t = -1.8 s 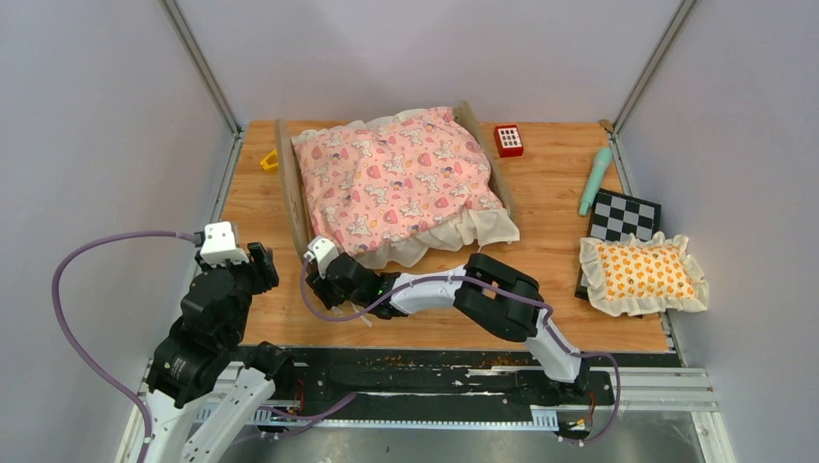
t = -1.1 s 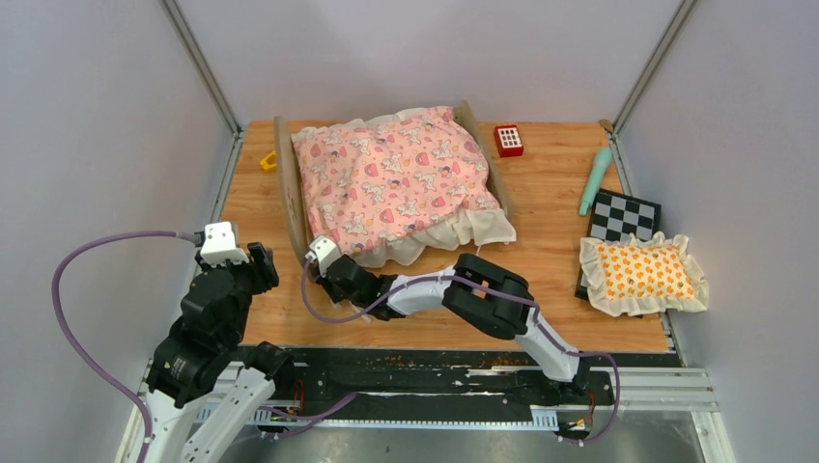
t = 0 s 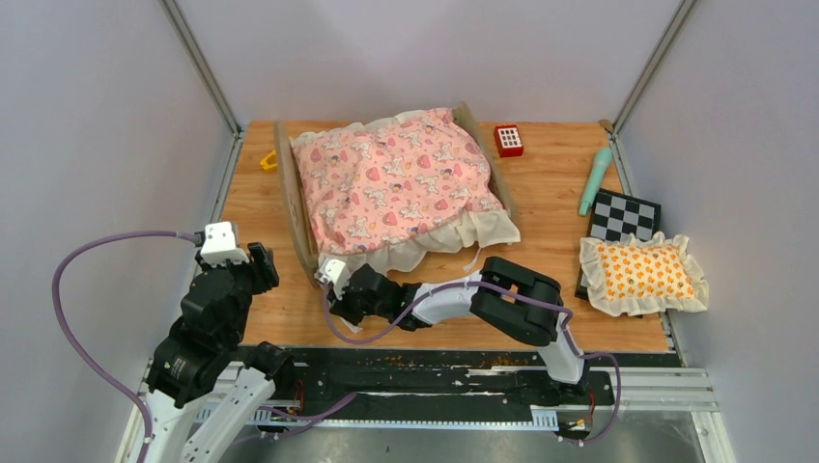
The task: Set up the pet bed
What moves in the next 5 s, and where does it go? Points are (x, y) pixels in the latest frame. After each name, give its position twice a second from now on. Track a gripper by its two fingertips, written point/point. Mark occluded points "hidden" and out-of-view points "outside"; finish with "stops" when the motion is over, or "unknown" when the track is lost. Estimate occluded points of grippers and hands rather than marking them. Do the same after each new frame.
robot's right gripper: (331, 311)/(332, 310) (331, 319)/(331, 318) (333, 338)/(337, 332) (344, 335)/(345, 335) (367, 320)/(368, 320) (366, 305)/(366, 304) (370, 294)/(371, 293) (370, 299)/(371, 288) (374, 298)/(377, 281) (380, 307)/(383, 289) (369, 324)/(372, 303)

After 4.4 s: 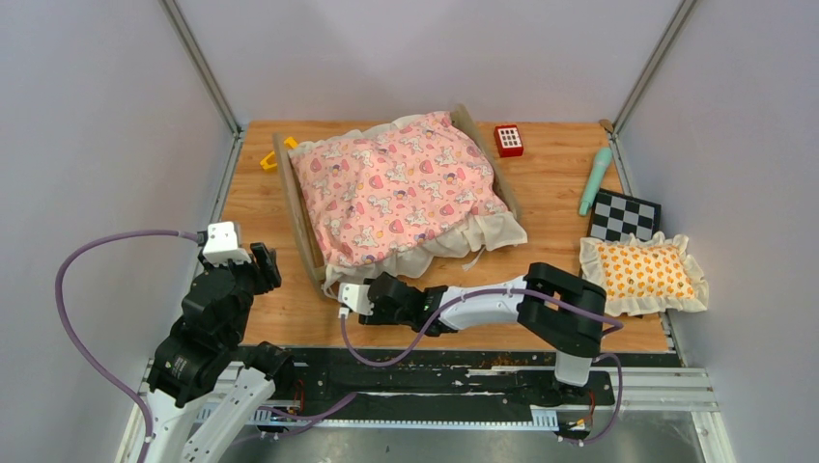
robot's left gripper: (245, 253)/(273, 249) (245, 253)/(274, 249) (246, 253)/(274, 249) (248, 252)/(276, 249) (251, 252)/(279, 249) (252, 252)/(280, 249) (252, 253)/(280, 250) (257, 256)/(285, 253) (273, 256)/(298, 255) (282, 252)/(303, 253) (308, 257)/(321, 258)
robot's right gripper: (380, 307)/(383, 289) (372, 320)/(375, 299) (344, 326)/(347, 304) (352, 323)/(351, 302) (366, 331)/(346, 318) (364, 338)/(345, 330) (357, 333)/(355, 332) (356, 337)/(355, 337) (347, 325)/(347, 324) (335, 296)/(335, 295) (336, 275)/(336, 274)

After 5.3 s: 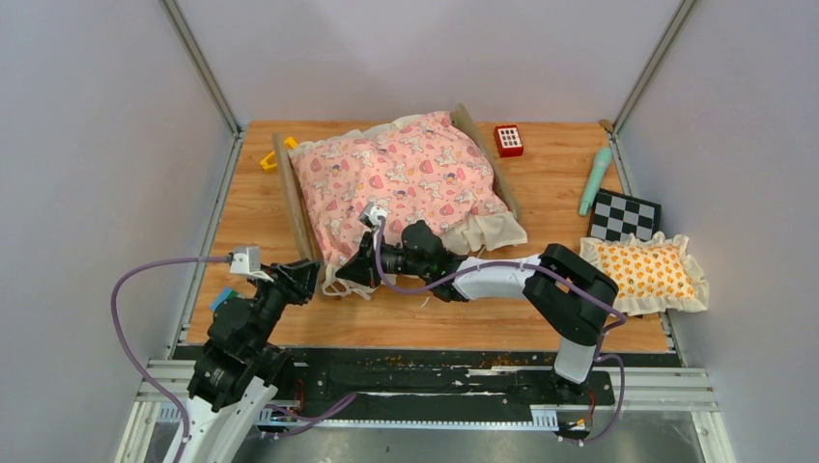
robot's left gripper: (309, 259)/(320, 259) (324, 244)/(332, 244) (320, 222)/(328, 221) (297, 216)/(313, 219) (307, 258)/(324, 257) (318, 264)/(332, 263) (318, 257)/(333, 257) (325, 250)/(330, 250) stops
robot's right gripper: (336, 273)/(336, 272) (335, 264)/(336, 263) (332, 256)/(332, 255) (325, 251)/(326, 251) (325, 237)/(326, 237) (326, 236)/(326, 236) (323, 240)/(323, 240) (320, 242)/(321, 242) (350, 213)/(362, 210) (495, 161)/(517, 160) (485, 172)/(501, 170)

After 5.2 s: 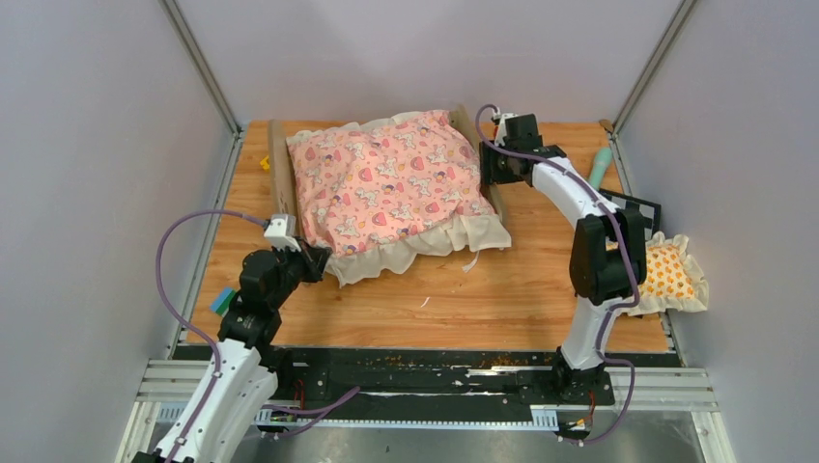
wooden pet bed with pink cushion: (388, 191) (422, 191) (461, 174) stops
red block with white grid: hidden (522, 138) (576, 137) stops
robot's left gripper: (329, 249)/(329, 249) (353, 245)/(353, 245) (377, 223)/(377, 223) (373, 225)/(373, 225) (361, 230)/(361, 230) (351, 244)/(351, 244) stops
robot's right gripper: (482, 179)/(499, 178) (510, 193)/(525, 195) (555, 191)/(571, 193) (568, 147)/(593, 146) (410, 239)/(418, 221) (380, 235)/(392, 225) (360, 234)/(372, 231) (359, 230)/(369, 228) (354, 219)/(363, 218) stops

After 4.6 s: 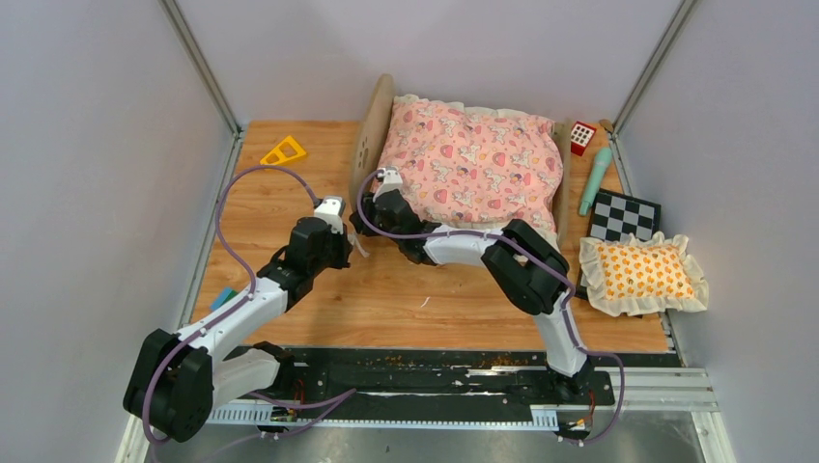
robot's left gripper: (351, 246)/(351, 246) (350, 245)/(350, 245) (350, 244)/(350, 244) (354, 238)/(354, 238) (359, 230)/(359, 230) (364, 230)/(364, 230) (364, 238)/(364, 238) (373, 239)/(373, 239) (383, 237)/(383, 237) (377, 242)/(377, 242) (372, 231)/(372, 231)
robot's right gripper: (354, 216)/(360, 215) (354, 217)/(361, 217) (361, 220)/(363, 220) (371, 225)/(372, 225) (372, 225)/(373, 225) (373, 223)/(374, 223) (378, 215)/(379, 215) (377, 218)/(378, 217) (376, 219)/(377, 219) (381, 223)/(382, 222) (384, 229)/(385, 228)

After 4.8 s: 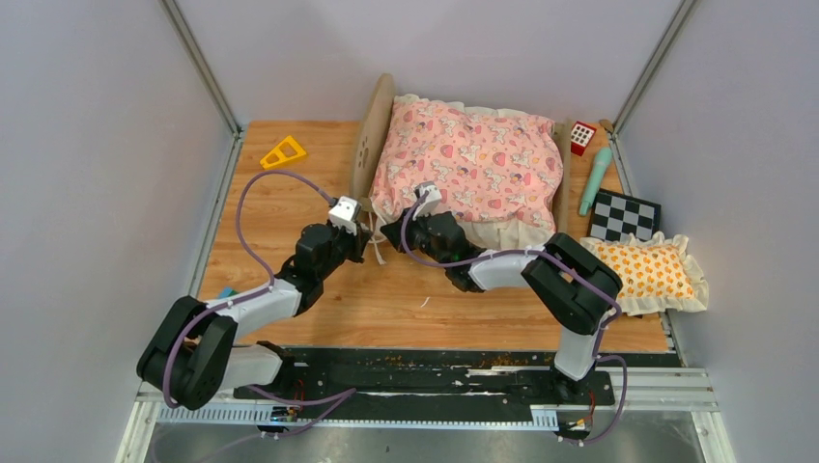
robot's left gripper: (371, 232)/(371, 232) (379, 232)/(379, 232) (385, 234)/(385, 234) (387, 232)/(387, 232) (390, 235)/(390, 235) (396, 236)/(396, 236) (401, 231)/(401, 231) (403, 227)/(403, 227) stops
robot's right gripper: (383, 227)/(384, 226) (383, 229)/(383, 229) (384, 225)/(385, 225) (383, 223)/(383, 223) (385, 221)/(386, 220) (381, 219)/(383, 218) (387, 223)/(390, 221) (391, 215)/(400, 212) (407, 213)/(407, 212) (403, 214)/(403, 213) (401, 217)/(401, 217)

